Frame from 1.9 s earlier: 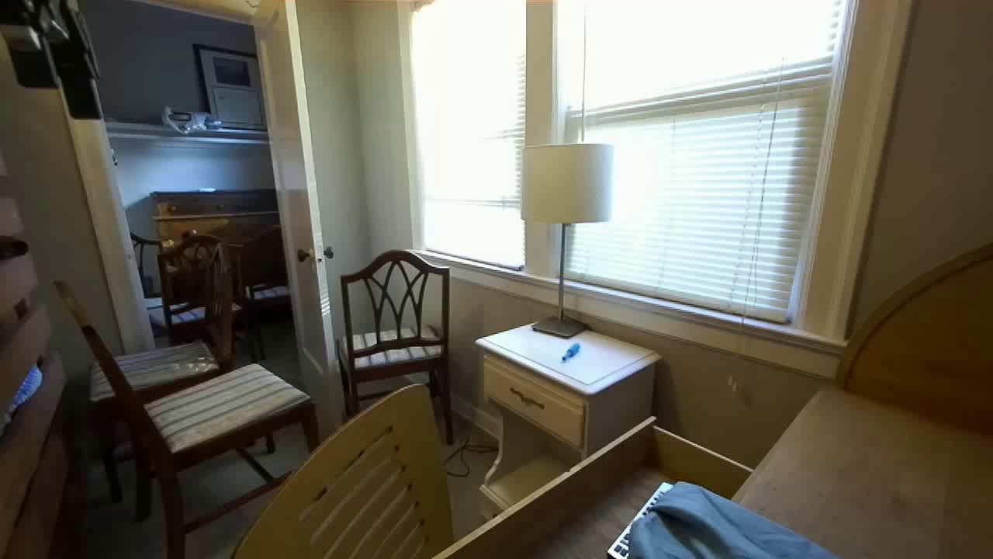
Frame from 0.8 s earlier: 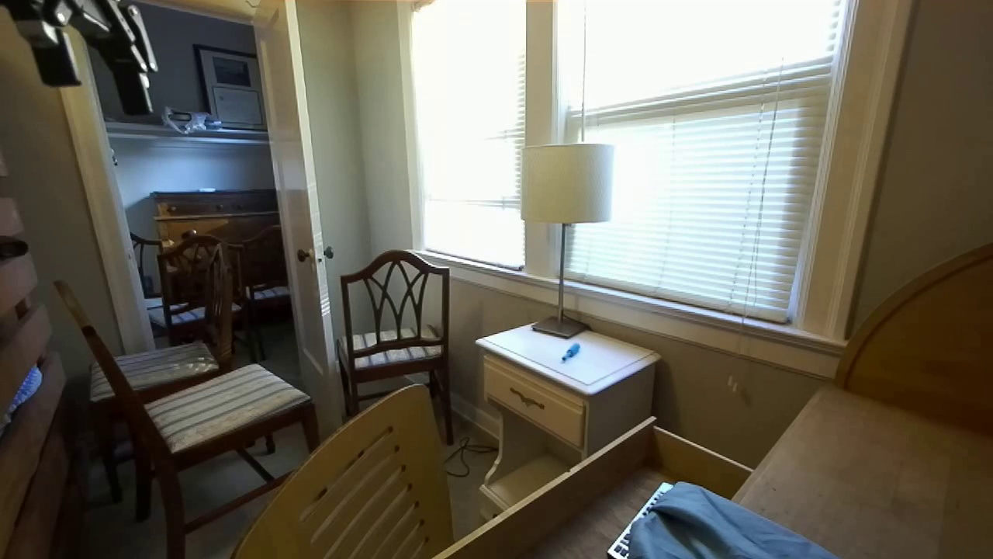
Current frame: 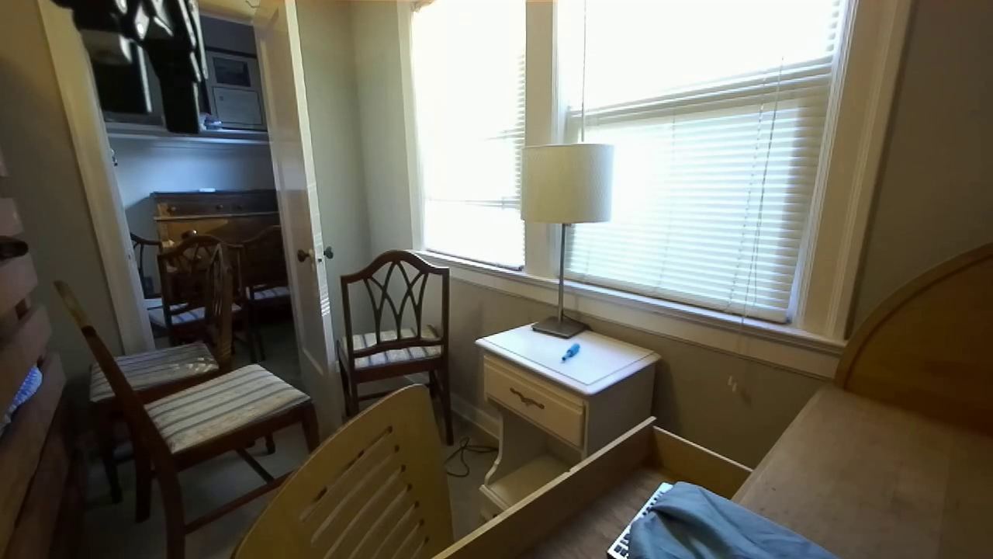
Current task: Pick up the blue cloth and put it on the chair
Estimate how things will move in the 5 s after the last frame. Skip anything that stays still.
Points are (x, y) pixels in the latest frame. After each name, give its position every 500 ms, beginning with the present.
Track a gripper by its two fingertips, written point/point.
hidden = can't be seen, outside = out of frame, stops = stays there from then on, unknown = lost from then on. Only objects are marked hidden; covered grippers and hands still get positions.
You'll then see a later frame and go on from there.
gripper: (132, 110)/(188, 132) (138, 121)/(191, 140) (247, 174)/(222, 177) (440, 317)/(373, 288) (583, 367)/(518, 329) (637, 375)/(569, 338) (654, 434)/(600, 384) (637, 444)/(598, 414) (659, 469)/(601, 448) (704, 479)/(632, 459) (726, 497)/(648, 484)

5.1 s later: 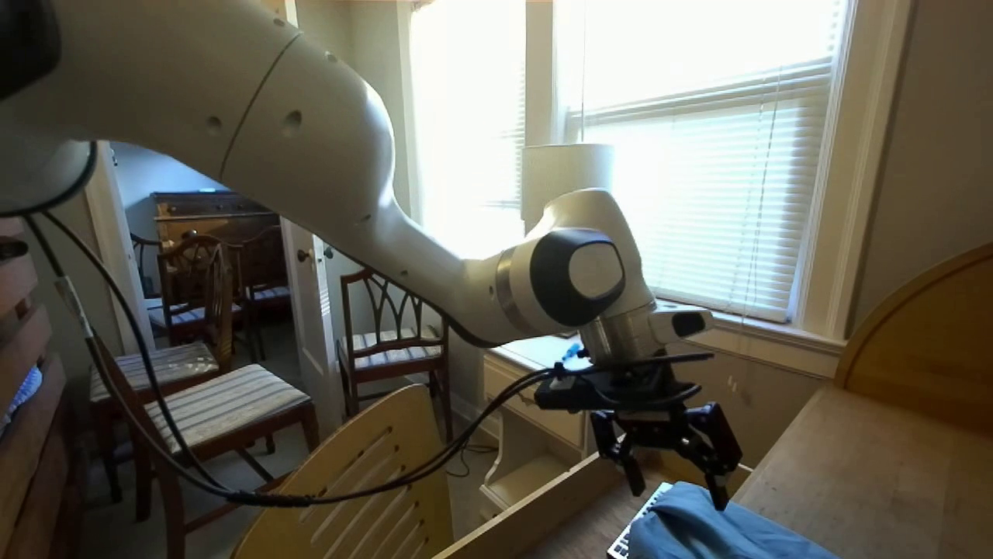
blue cloth: (723, 534) (723, 534) (723, 534) (719, 525) (683, 471) (610, 413) (581, 387) (545, 383) (505, 392) (464, 402) (440, 408)
gripper: (720, 503)/(644, 492) (698, 542)/(637, 531) (691, 547)/(669, 544) (684, 507)/(681, 507) (657, 371)/(655, 371) (589, 284)/(587, 285) (577, 259)/(574, 259) (569, 267)/(567, 267) (514, 275)/(512, 275) (475, 304)/(473, 304) (476, 326)/(475, 326)

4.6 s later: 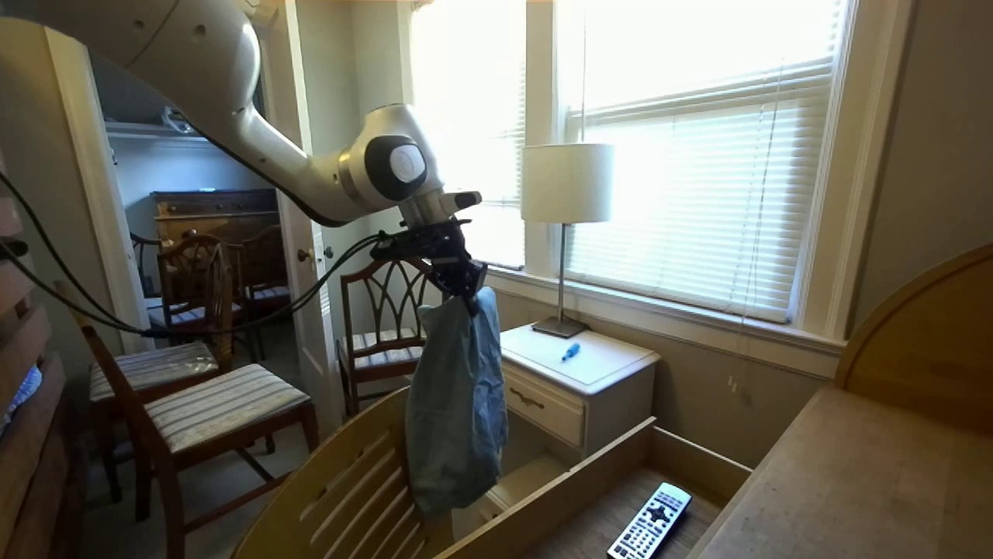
blue cloth: (456, 404) (436, 409) (416, 414) (397, 419) (390, 412) (384, 406) (388, 432) (389, 439) (389, 440) stops
gripper: (475, 311)/(474, 311) (469, 328)/(468, 329) (427, 330)/(426, 330) (383, 307)/(381, 307) (354, 297)/(352, 297) (355, 301)/(353, 302) (344, 346)/(342, 346) (333, 377)/(331, 377) (326, 406)/(323, 406) (330, 414)/(320, 413) (360, 386)/(325, 386)

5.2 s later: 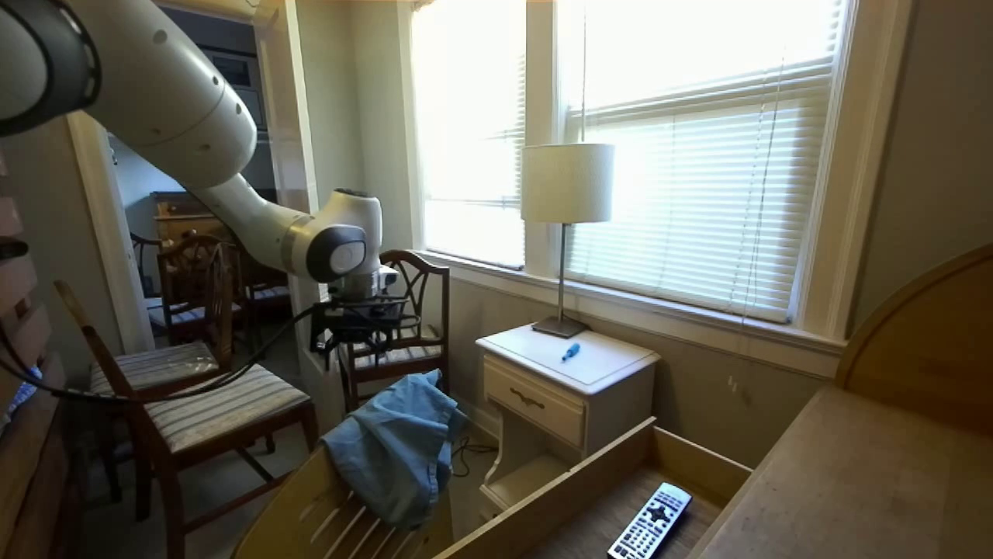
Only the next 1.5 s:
gripper: (374, 368)/(332, 369) (404, 333)/(359, 336) (386, 311)/(342, 313) (315, 277)/(280, 280)

